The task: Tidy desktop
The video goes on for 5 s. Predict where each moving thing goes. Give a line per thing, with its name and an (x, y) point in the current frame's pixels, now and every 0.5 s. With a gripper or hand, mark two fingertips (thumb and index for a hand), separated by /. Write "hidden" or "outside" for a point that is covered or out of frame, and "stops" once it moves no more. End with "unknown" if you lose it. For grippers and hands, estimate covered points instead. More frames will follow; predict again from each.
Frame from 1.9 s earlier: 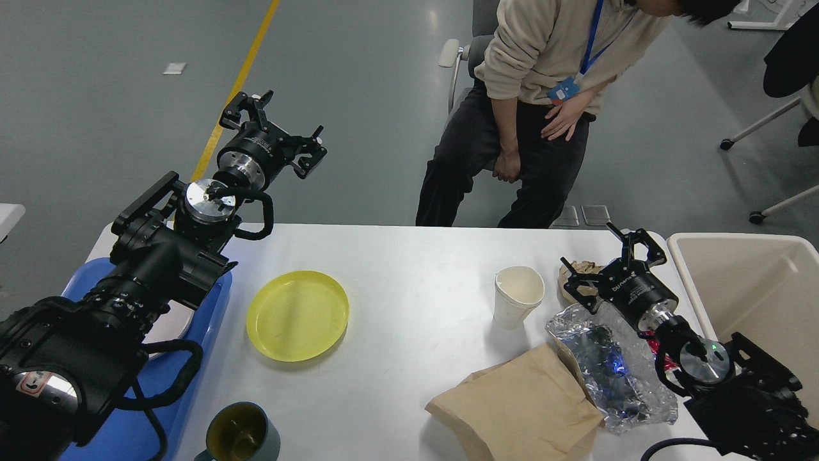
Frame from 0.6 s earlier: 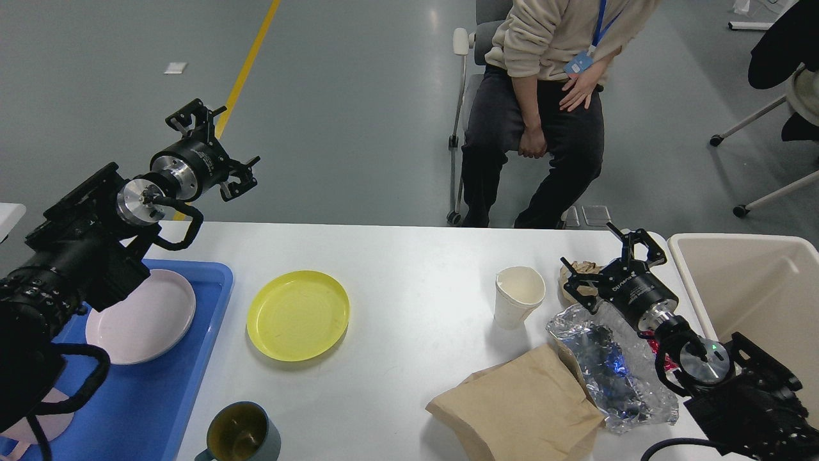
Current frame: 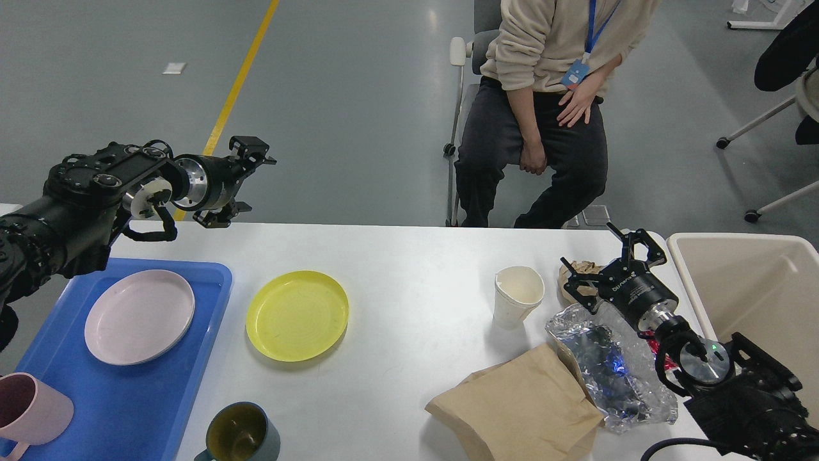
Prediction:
dark green mug: (242, 435) (242, 435) (242, 435) (242, 435) (242, 435) (242, 436) (242, 439) (241, 443) (243, 433) (251, 412) (279, 365)
hand on the left: (544, 166)/(537, 173) (530, 155)/(525, 161) (494, 141)/(489, 147) (470, 118)/(463, 125) outside outside outside outside outside outside outside
hand on the right: (561, 102)/(558, 119) (548, 91)/(543, 106) (511, 87)/(505, 101) (482, 82)/(477, 91) (438, 99)/(434, 112) (375, 106)/(372, 119) (324, 101)/(320, 112) (273, 94)/(267, 104) (199, 99)/(194, 109) (122, 109)/(118, 121) (63, 119)/(58, 129)
robot's left gripper: (267, 170)/(242, 211) (228, 271)/(172, 290) (222, 306)/(160, 308) (289, 393)/(232, 386) (305, 421)/(248, 418) (299, 425)/(242, 421) (289, 460)/(233, 456) outside (256, 459)/(256, 459) (270, 415)/(270, 415) (307, 357)/(307, 357)

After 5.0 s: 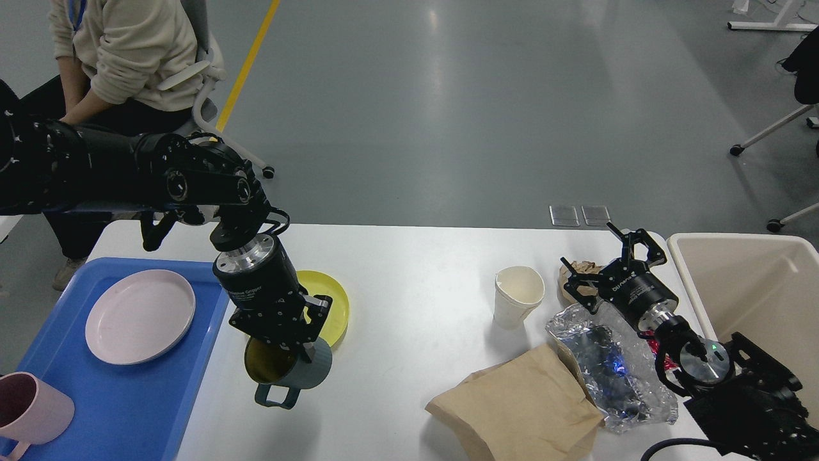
dark green mug: (287, 365) (155, 372) (75, 406) (82, 408) (93, 412) (104, 416) (110, 419) stops
robot's left gripper: (307, 358)/(307, 358) (200, 362)/(200, 362) (99, 396)/(99, 396) (106, 393)/(106, 393) (141, 417)/(117, 423) (154, 391)/(93, 406) (222, 251)/(164, 247) (322, 250)/(274, 226) (377, 236)/(331, 217) (381, 280)/(337, 275) (371, 305)/(328, 304)

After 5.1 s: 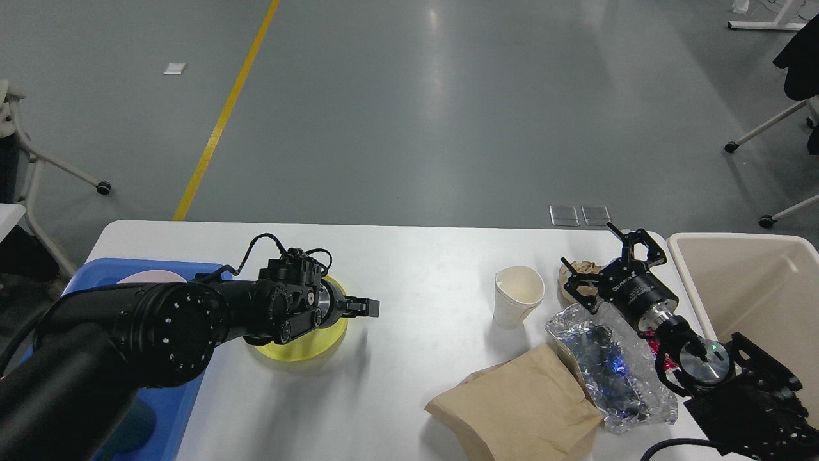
yellow plate: (298, 315) (298, 315) (298, 315) (287, 333) (278, 348) (281, 354) (291, 362) (280, 327) (176, 294) (93, 268) (86, 285)
robot's left gripper: (365, 307)/(322, 304) (356, 336)/(312, 331) (345, 342)/(316, 338) (337, 338)/(329, 337) (327, 345)/(327, 345) (330, 344)/(330, 344) (336, 341)/(336, 341) (337, 306)/(337, 306) (222, 263)/(222, 263) (142, 240)/(142, 240) (131, 253)/(131, 253)

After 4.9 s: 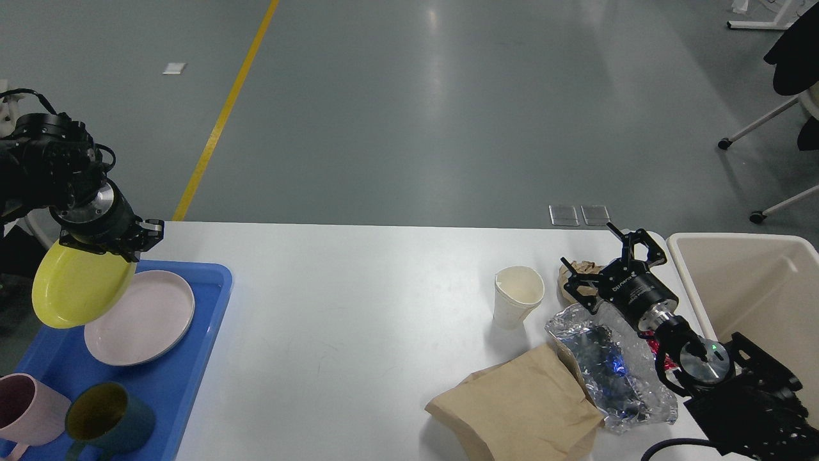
yellow plate: (84, 282) (95, 297) (122, 314) (129, 317) (137, 316) stops
robot's left gripper: (132, 254)/(132, 254) (135, 266)/(135, 266) (163, 289)/(163, 289) (176, 290)/(165, 291) (194, 274)/(141, 279) (311, 255)/(261, 263) (439, 96)/(402, 139) outside/(359, 46) outside/(379, 41) outside/(409, 36) (361, 58)/(386, 112)

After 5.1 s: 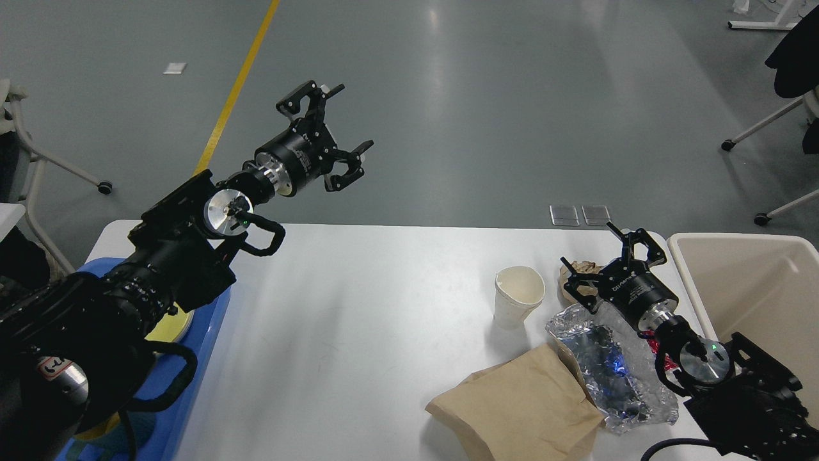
robot's left gripper: (350, 83)/(375, 133) (300, 160)/(328, 202) (299, 178)/(328, 218) (293, 180)/(323, 219) stops
robot's right gripper: (603, 222)/(562, 254) (603, 222)/(562, 254) (603, 222)/(562, 254) (603, 222)/(562, 254) (603, 222)/(562, 254) (602, 223)/(561, 255) (662, 204)/(618, 237) (667, 227)/(624, 260) (672, 240)/(630, 273) (672, 184)/(627, 218) (786, 114)/(753, 168)

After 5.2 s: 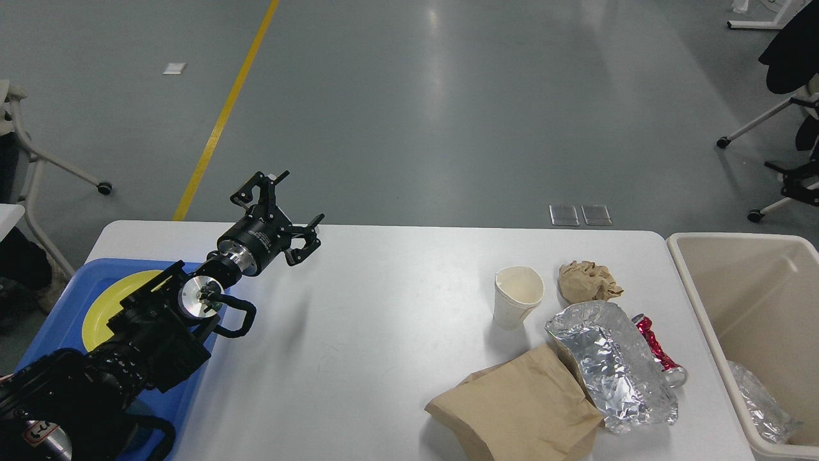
white paper cup: (517, 296) (517, 296) (517, 296) (517, 296) (517, 296) (517, 296) (517, 296) (515, 292) (523, 266) (597, 185) (708, 91)
robot's right gripper: (789, 97)/(770, 155) (736, 53)/(779, 95) (601, 85)/(665, 98) (540, 177)/(604, 176) (516, 256)/(571, 253) (517, 275)/(568, 278) (513, 291)/(546, 294) (532, 301)/(532, 301) (533, 275)/(533, 275) (590, 174)/(590, 174) (798, 77)/(798, 77)

